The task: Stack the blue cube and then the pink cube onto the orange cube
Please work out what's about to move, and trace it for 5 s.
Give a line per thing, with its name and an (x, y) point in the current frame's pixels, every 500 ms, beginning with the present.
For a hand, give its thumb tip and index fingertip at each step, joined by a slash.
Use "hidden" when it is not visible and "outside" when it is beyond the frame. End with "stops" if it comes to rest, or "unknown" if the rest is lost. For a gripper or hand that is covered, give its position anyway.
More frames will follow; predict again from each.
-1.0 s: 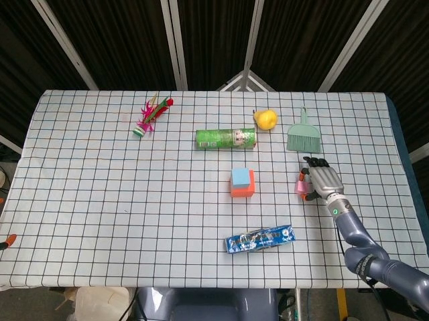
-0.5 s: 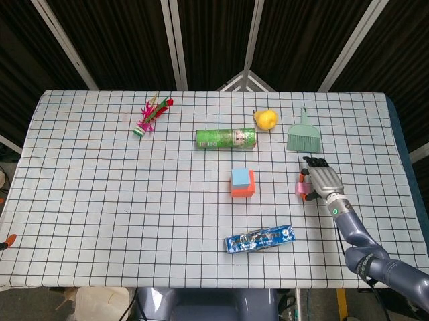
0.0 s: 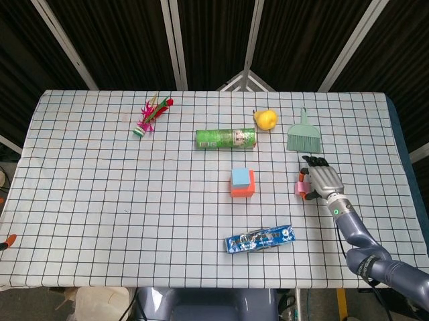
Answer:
pink cube: (301, 188) (304, 180) (300, 167) (277, 166) (258, 169) (247, 171) (241, 173) stops
right robot hand: (301, 194)/(301, 181) (304, 186)/(303, 173) (299, 174)/(298, 160) (277, 173)/(274, 158) (258, 175)/(256, 161) (247, 177)/(245, 163) (241, 179)/(238, 165) stops

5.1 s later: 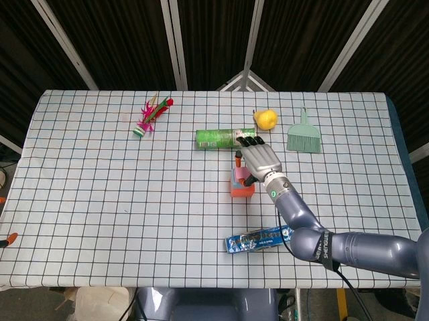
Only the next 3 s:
right robot hand: (241, 180)/(238, 167) (241, 181)/(239, 167) (242, 181)/(238, 165) (254, 186)/(246, 149) (285, 192)/(273, 146) (333, 219)/(335, 172) (357, 234)/(364, 189)

